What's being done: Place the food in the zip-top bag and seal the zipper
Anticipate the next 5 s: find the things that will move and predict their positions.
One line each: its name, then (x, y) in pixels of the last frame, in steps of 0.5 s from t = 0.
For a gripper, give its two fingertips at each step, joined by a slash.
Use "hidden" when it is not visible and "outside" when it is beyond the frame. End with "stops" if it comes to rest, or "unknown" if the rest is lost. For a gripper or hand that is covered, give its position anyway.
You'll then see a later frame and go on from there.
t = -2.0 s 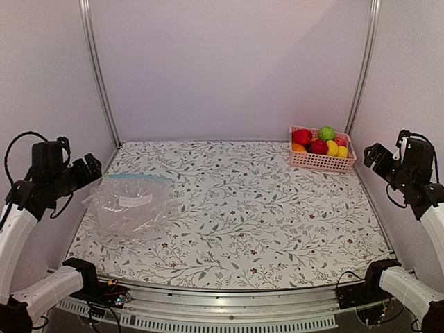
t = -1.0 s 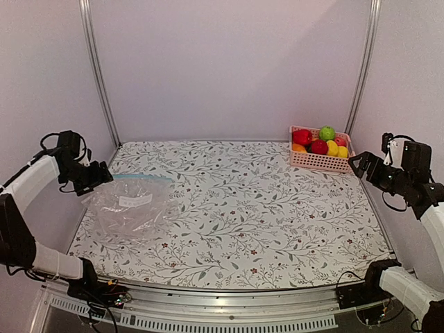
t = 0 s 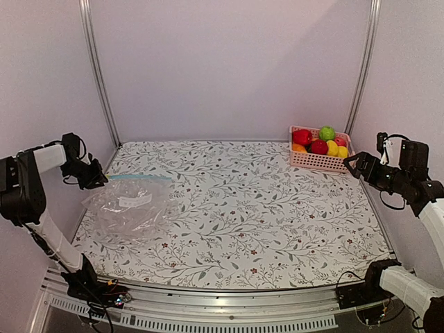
clear zip-top bag with blue zipper: (132, 203) (139, 199) (166, 192) (199, 208) (212, 221) (210, 229) stops
robot's left gripper: (103, 184)/(107, 181) (118, 166)/(118, 166) (155, 138)/(155, 138) (216, 153)/(216, 153) (222, 178)/(222, 178) (225, 189)/(225, 189) (226, 189)/(226, 189) (225, 189)/(225, 189) (225, 189)/(225, 189) (221, 185)/(226, 192) (222, 186)/(224, 192)
robot's right gripper: (344, 161)/(362, 171) (343, 161)/(360, 171) (340, 154)/(356, 164) (323, 153)/(336, 159) (271, 176)/(283, 172) (236, 182)/(246, 175) (231, 187)/(239, 181) (228, 192)/(233, 189) (230, 187)/(232, 186) (229, 186)/(230, 186) (224, 192)/(225, 191)

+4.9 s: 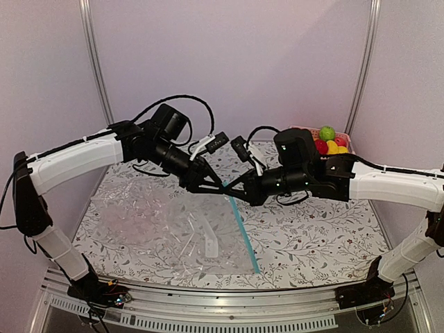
clear zip-top bag with blue zipper: (209, 232) (211, 230) (211, 229) (210, 227) (207, 221) (205, 216) (204, 211) (204, 206) (201, 201) (197, 197) (195, 193)
robot's left gripper: (221, 185)/(224, 192) (220, 190)/(222, 196) (221, 192)/(222, 194) (222, 191)/(222, 191) (221, 188)/(221, 188) (221, 183)/(221, 183) (220, 180)/(220, 180) (211, 167)/(211, 167) (207, 160)/(207, 160) (200, 153)/(200, 153) (194, 149)/(194, 149)
robot's right gripper: (225, 191)/(225, 190) (227, 187)/(227, 186) (225, 186)/(226, 185) (226, 185)/(226, 184) (226, 183)/(227, 182) (226, 181)/(226, 181) (227, 181)/(227, 180) (226, 180)/(227, 180) (228, 182)/(228, 181) (229, 184)/(230, 183) (234, 188)/(235, 188)

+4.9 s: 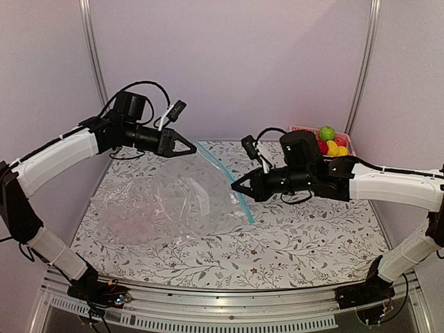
clear zip-top bag with blue zipper: (196, 194) (192, 190) (188, 186) (186, 184) (187, 183) (195, 188) (204, 199) (206, 203) (207, 204) (215, 194) (251, 177)
robot's left gripper: (194, 149)/(194, 149) (187, 145)/(187, 145) (180, 140)/(180, 140) (176, 139)/(176, 139) (176, 137)/(176, 137) (189, 143)/(189, 143) (206, 159)/(206, 159) (208, 162)/(208, 162) (209, 165)/(209, 165) (197, 152)/(208, 158) (190, 132)/(206, 135)
robot's right gripper: (234, 187)/(234, 187) (235, 191)/(236, 191) (237, 194)/(237, 194) (238, 195)/(239, 194) (240, 202)/(246, 198) (246, 189)/(255, 185) (237, 182)/(247, 176) (232, 192)/(241, 187) (233, 191)/(236, 190) (239, 181)/(239, 181) (265, 159)/(265, 159)

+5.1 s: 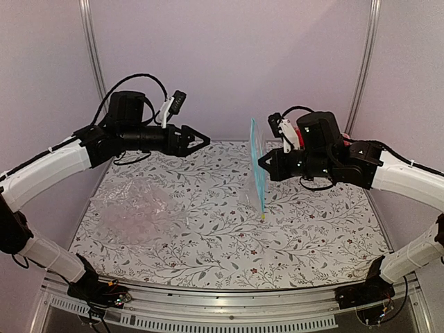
clear zip-top bag with blue zipper: (257, 175) (241, 182) (221, 183) (221, 182) (222, 183) (221, 182) (218, 176) (222, 182) (223, 182) (219, 183) (217, 184)
robot's left gripper: (194, 139)/(209, 142) (215, 162)/(225, 164) (221, 171)/(228, 172) (223, 171)/(227, 172) (222, 173)/(226, 173) (219, 174)/(220, 174) (202, 164)/(202, 164) (210, 175)/(213, 176) (217, 178)/(217, 178) (211, 175)/(211, 175) (211, 178)/(211, 178)
robot's right gripper: (260, 162)/(260, 162) (233, 173)/(233, 173) (228, 174)/(228, 174) (227, 174)/(227, 174) (225, 176)/(225, 176) (231, 173)/(231, 173) (255, 172)/(255, 172) (244, 175)/(244, 175) (240, 174)/(240, 174) (258, 178)/(258, 178) (250, 182)/(259, 183)

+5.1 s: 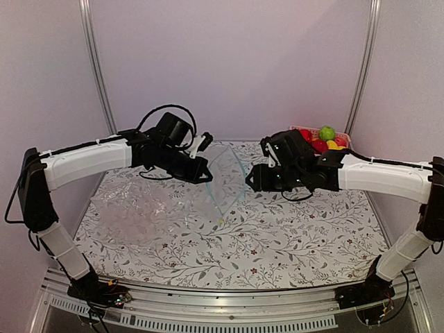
clear zip-top bag with blue zipper: (217, 185) (206, 184) stops
red apple: (318, 148) hidden hidden (318, 148) (318, 148) (318, 148) (320, 143) (320, 133) (303, 126) (252, 162) (226, 170)
robot's right gripper: (247, 180)/(260, 181) (273, 159)/(300, 159) (311, 152)/(335, 156) (314, 146)/(335, 150) (313, 147)/(332, 150) (314, 148)/(328, 150) (315, 146)/(329, 148) (320, 129)/(335, 133) (299, 129)/(312, 132) (251, 165)/(261, 165) (223, 173)/(235, 172)

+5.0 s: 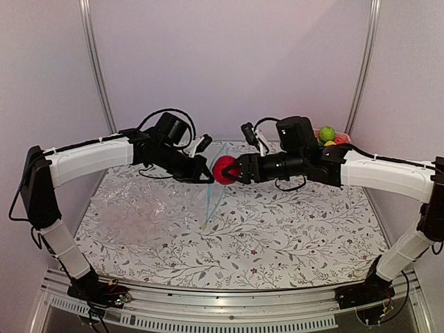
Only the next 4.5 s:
clear zip-top bag with blue zipper: (206, 185) (210, 187) (212, 188) (214, 188) (215, 189) (214, 186) (211, 180) (209, 178) (207, 177) (205, 176)
red apple: (225, 170) (229, 168) (226, 174) (218, 186) (209, 197) (203, 201) (200, 197) (198, 196) stops
robot's left gripper: (212, 181)/(212, 181) (213, 181)/(213, 181) (216, 179)/(216, 179) (217, 177)/(217, 177) (217, 176)/(217, 176) (210, 169)/(210, 169) (208, 168)/(208, 168) (204, 168)/(204, 168) (201, 166)/(201, 166) (201, 166)/(201, 166)
robot's right gripper: (223, 173)/(235, 172) (228, 169)/(243, 168) (225, 172)/(240, 172) (223, 172)/(242, 173) (222, 172)/(243, 173) (230, 165)/(252, 165) (279, 151)/(305, 151) (324, 137)/(348, 142) (332, 145)/(350, 150) (329, 148)/(346, 153)

